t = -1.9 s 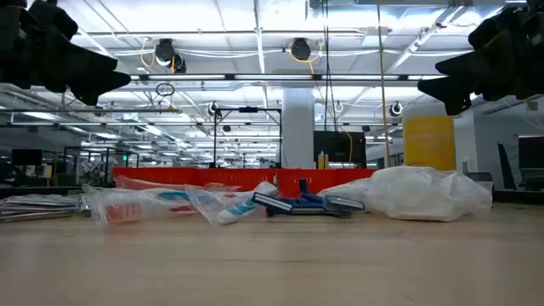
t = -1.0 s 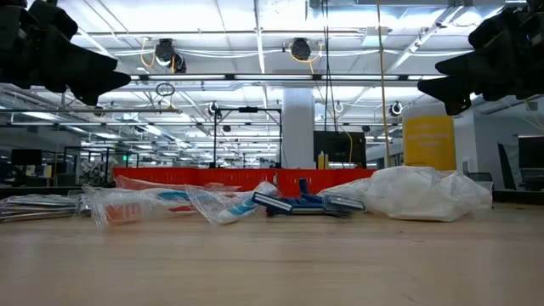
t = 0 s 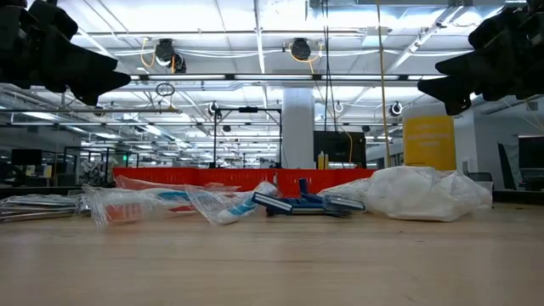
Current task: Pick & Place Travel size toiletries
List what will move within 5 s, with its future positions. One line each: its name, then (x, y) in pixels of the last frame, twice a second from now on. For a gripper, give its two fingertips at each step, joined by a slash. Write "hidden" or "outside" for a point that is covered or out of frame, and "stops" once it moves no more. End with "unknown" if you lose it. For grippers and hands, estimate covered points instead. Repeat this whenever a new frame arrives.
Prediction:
robot's right gripper: (431, 94)/(415, 108) (431, 94)/(415, 108) (431, 94)/(415, 108) (431, 94)/(415, 108) (431, 94)/(415, 108) (431, 94)/(415, 108) (431, 94)/(415, 108) (431, 94)/(415, 108) (431, 94)/(415, 108) (431, 94)/(415, 108) (410, 87)/(407, 102)

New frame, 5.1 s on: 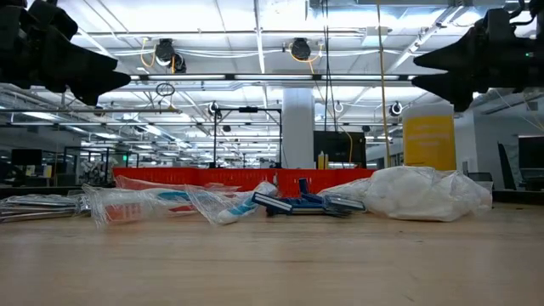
white plastic-wrapped packet: (444, 190) (444, 190) (444, 190) (444, 190) (444, 190) (447, 190) (456, 190) (405, 138) (368, 125) (368, 146) (364, 158)
robot's right gripper: (409, 84)/(407, 99) (413, 60)/(408, 79) (416, 66)/(408, 84) (429, 152)/(426, 164) (445, 188)/(454, 206) (439, 200)/(447, 217) (438, 201)/(440, 205) (393, 119)/(393, 119) (376, 115)/(376, 115) (370, 142)/(370, 142) (351, 139)/(356, 141)

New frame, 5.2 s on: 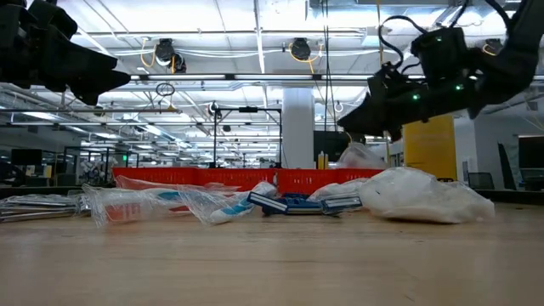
white plastic-wrapped packet: (361, 160) (361, 161) (372, 162) (364, 166) (355, 169) (347, 173) hidden hidden hidden hidden hidden
robot's right gripper: (334, 132)/(338, 137) (342, 141)/(343, 146) (360, 152)/(364, 151) (376, 140)/(380, 137) (358, 164)/(362, 163) (350, 167)/(353, 167) (350, 157)/(352, 156) (363, 156)/(355, 157) (356, 205)/(353, 201) (352, 181)/(352, 181) (351, 182)/(349, 183)

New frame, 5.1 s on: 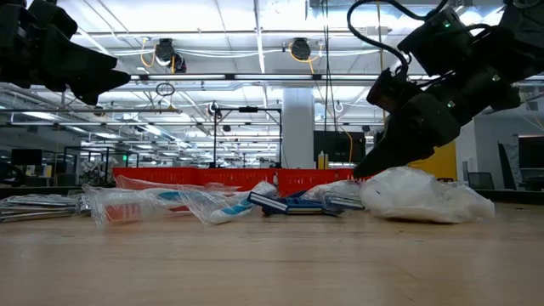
small white plastic-wrapped packet: (339, 194) (337, 194) (341, 168) (351, 136) (352, 160) (350, 170) hidden hidden hidden hidden hidden
puffy white plastic-wrapped packet: (423, 196) (423, 196) (423, 196) (423, 196) (423, 196) (423, 196) (423, 196) (423, 196) (421, 194) (417, 190) (413, 186)
robot's right gripper: (351, 186)/(349, 187) (355, 199)/(354, 199) (343, 158)/(343, 158) (354, 137)/(354, 137) (364, 183)/(364, 183) (355, 154)/(357, 154) (348, 173)/(353, 173) (344, 160)/(349, 161) (390, 130)/(381, 134) (436, 190)/(413, 198) (420, 200)/(410, 202)

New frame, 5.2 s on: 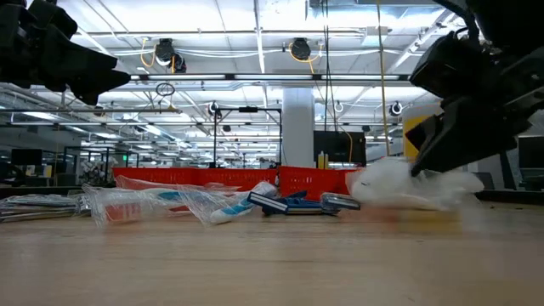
puffy white plastic-wrapped packet: (411, 184) (381, 138) (363, 136) (364, 159) (367, 161) (369, 163) (371, 165) stops
robot's right gripper: (405, 188)/(404, 188) (360, 106)/(360, 106) (362, 148)/(362, 148) (362, 158)/(364, 158) (364, 152)/(367, 152) (353, 139)/(361, 142) (356, 151)/(362, 152) (354, 170)/(356, 170) (349, 81)/(349, 83) (402, 73)/(401, 74) (415, 113)/(415, 113)

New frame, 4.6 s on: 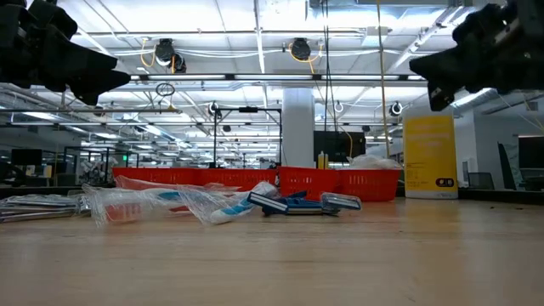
green and white toothbrush: hidden hidden hidden hidden hidden hidden hidden (219, 102) (219, 83) (219, 70) (218, 73)
robot's left gripper: (132, 76)/(120, 63) (133, 69)/(120, 54) (136, 69)/(127, 48) (164, 118)/(163, 107) (200, 180)/(202, 188) (196, 214)/(196, 217) (206, 190)/(206, 190) (244, 85)/(244, 85) (230, 52)/(230, 52) (230, 50)/(230, 49) (230, 46)/(230, 46)
robot's right gripper: (406, 79)/(406, 79) (420, 115)/(420, 115) (411, 129)/(411, 129) (411, 129)/(411, 129) (411, 129)/(411, 129) (411, 129)/(411, 129) (411, 129)/(411, 129) (411, 129)/(411, 129) (400, 73)/(400, 73) (393, 92)/(393, 92) (373, 91)/(373, 91)

